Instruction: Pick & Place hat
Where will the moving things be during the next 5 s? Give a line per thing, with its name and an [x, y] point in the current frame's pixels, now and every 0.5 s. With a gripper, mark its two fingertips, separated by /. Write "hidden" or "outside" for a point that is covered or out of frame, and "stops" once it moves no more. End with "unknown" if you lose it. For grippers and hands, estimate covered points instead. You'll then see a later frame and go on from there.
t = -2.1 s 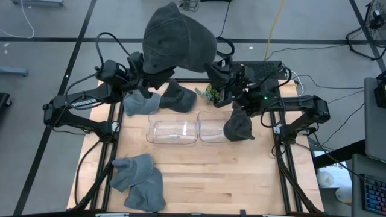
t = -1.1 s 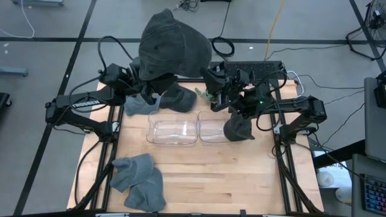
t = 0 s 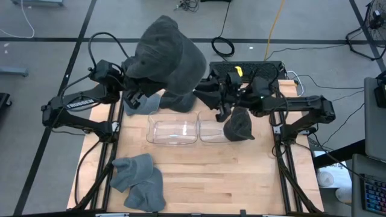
dark gray cap: [167, 58] [173, 72] [175, 100] [175, 119] [177, 122] [178, 118] [183, 110] [188, 111] [190, 117] stops
robot's left gripper: [167, 84]/[167, 84] [167, 96]/[166, 96] [163, 117]/[162, 117] [161, 131]/[160, 131] [163, 131]/[162, 131] [161, 125]/[160, 125] [166, 116]/[166, 117] [172, 118]/[172, 118] [174, 122]/[174, 122] stops
robot's right gripper: [194, 92]/[192, 87] [200, 90]/[200, 86] [205, 99]/[205, 94] [209, 101]/[210, 96] [210, 101]/[210, 95] [208, 102]/[207, 93] [203, 106]/[202, 95] [205, 112]/[203, 100] [201, 125]/[199, 113] [200, 124]/[200, 121] [202, 126]/[202, 125]

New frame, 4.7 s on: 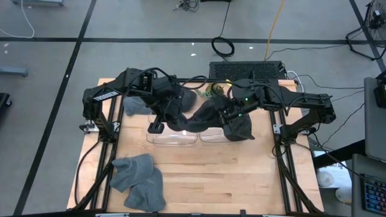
dark gray cap: [189, 119] [188, 121] [191, 123] [200, 120] [203, 105] [213, 99] [216, 108] [220, 116] [224, 122] [228, 124] [230, 124]
robot's left gripper: [174, 124]/[174, 124] [174, 124]/[174, 125] [172, 118]/[170, 124] [165, 98]/[164, 109] [161, 82]/[163, 96] [161, 79]/[163, 92] [158, 73]/[163, 85] [158, 72]/[162, 85] [158, 73]/[162, 86] stops
robot's right gripper: [201, 126]/[201, 125] [201, 124]/[201, 123] [202, 118]/[202, 117] [205, 111]/[205, 110] [205, 95]/[206, 94] [213, 85]/[214, 85] [219, 90]/[220, 89] [221, 98]/[222, 98] [223, 107]/[223, 107] [227, 112]/[227, 112] [227, 112]/[232, 112]

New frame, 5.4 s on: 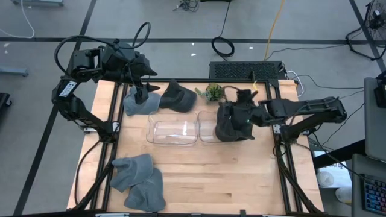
robot's left gripper: [157, 75]/[160, 88] [157, 75]/[160, 87] [157, 75]/[160, 87] [157, 75]/[160, 87] [157, 75]/[160, 87] [158, 75]/[161, 87] [158, 76]/[162, 87] [158, 72]/[164, 81] [162, 70]/[170, 77] [167, 75]/[175, 82] [166, 85]/[172, 92]
robot's right gripper: [219, 103]/[225, 102] [199, 108]/[200, 108] [217, 120]/[217, 120] [234, 123]/[234, 123] [238, 127]/[238, 127] [230, 113]/[230, 113] [219, 107]/[221, 105] [213, 103]/[218, 96] stops

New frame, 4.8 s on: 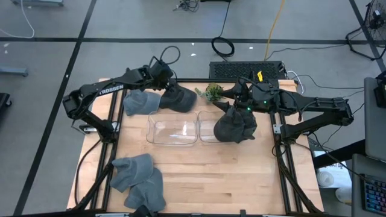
dark gray cap: [178, 98] [178, 98] [178, 98] [178, 97] [178, 96] [179, 94] [182, 90] [187, 85] [191, 83] [194, 84] [197, 84]
robot's left gripper: [167, 81]/[174, 88] [165, 88]/[170, 97] [166, 94]/[169, 104] [167, 95]/[169, 105] [168, 101]/[169, 103] [169, 99]/[169, 99] [170, 91]/[170, 91] [174, 83]/[174, 83] [178, 70]/[178, 70] [179, 69]/[179, 69] [183, 76]/[183, 76]
robot's right gripper: [213, 102]/[217, 94] [212, 101]/[216, 93] [212, 101]/[216, 93] [212, 101]/[216, 93] [211, 98]/[215, 90] [211, 98]/[215, 89] [211, 97]/[215, 89] [211, 98]/[215, 91] [213, 110]/[217, 104] [216, 108]/[220, 103] [214, 105]/[214, 99]

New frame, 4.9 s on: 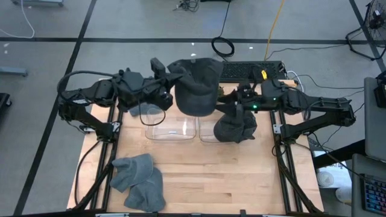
dark gray cap: [197, 84] [200, 84] [203, 84] [211, 80] [217, 81] [221, 98] [222, 109] [218, 108] [212, 108] [208, 106] [206, 105]
robot's left gripper: [182, 75]/[182, 75] [183, 75]/[183, 75] [182, 74]/[182, 75] [182, 73]/[182, 77] [178, 74]/[181, 85] [181, 94]/[182, 110] [176, 108]/[173, 123] [180, 101]/[178, 115] [189, 107]/[186, 121] [194, 116]/[191, 128] [193, 120]/[193, 123]
robot's right gripper: [214, 106]/[216, 100] [210, 107]/[210, 101] [210, 104]/[210, 104] [213, 101]/[213, 101] [223, 104]/[223, 104] [226, 117]/[226, 117] [230, 127]/[230, 127] [223, 127]/[223, 127] [218, 127]/[218, 127] [214, 124]/[214, 124] [214, 123]/[214, 123]

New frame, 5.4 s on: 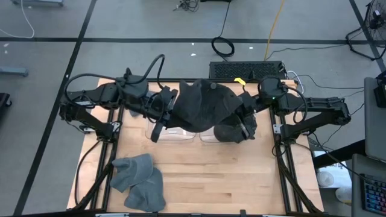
dark gray cap: [205, 105] [197, 110] [191, 115] [188, 121] [190, 121] [191, 122] [191, 122] [192, 119] [192, 118] [191, 118] [199, 114]
robot's left gripper: [192, 124]/[192, 124] [182, 127]/[181, 127] [175, 132]/[175, 132] [169, 132]/[169, 132] [174, 132]/[174, 132] [174, 134]/[173, 134] [173, 133]/[173, 134] [177, 131]/[176, 131] [177, 128]/[177, 129] [176, 115]/[176, 121] [170, 104]/[171, 112]
robot's right gripper: [214, 123]/[213, 121] [224, 128]/[220, 123] [230, 117]/[227, 112] [209, 114]/[208, 108] [202, 115]/[200, 110] [202, 113]/[201, 107] [204, 111]/[203, 106] [204, 114]/[203, 109] [204, 111]/[204, 111] [209, 109]/[209, 109] [217, 97]/[217, 97]

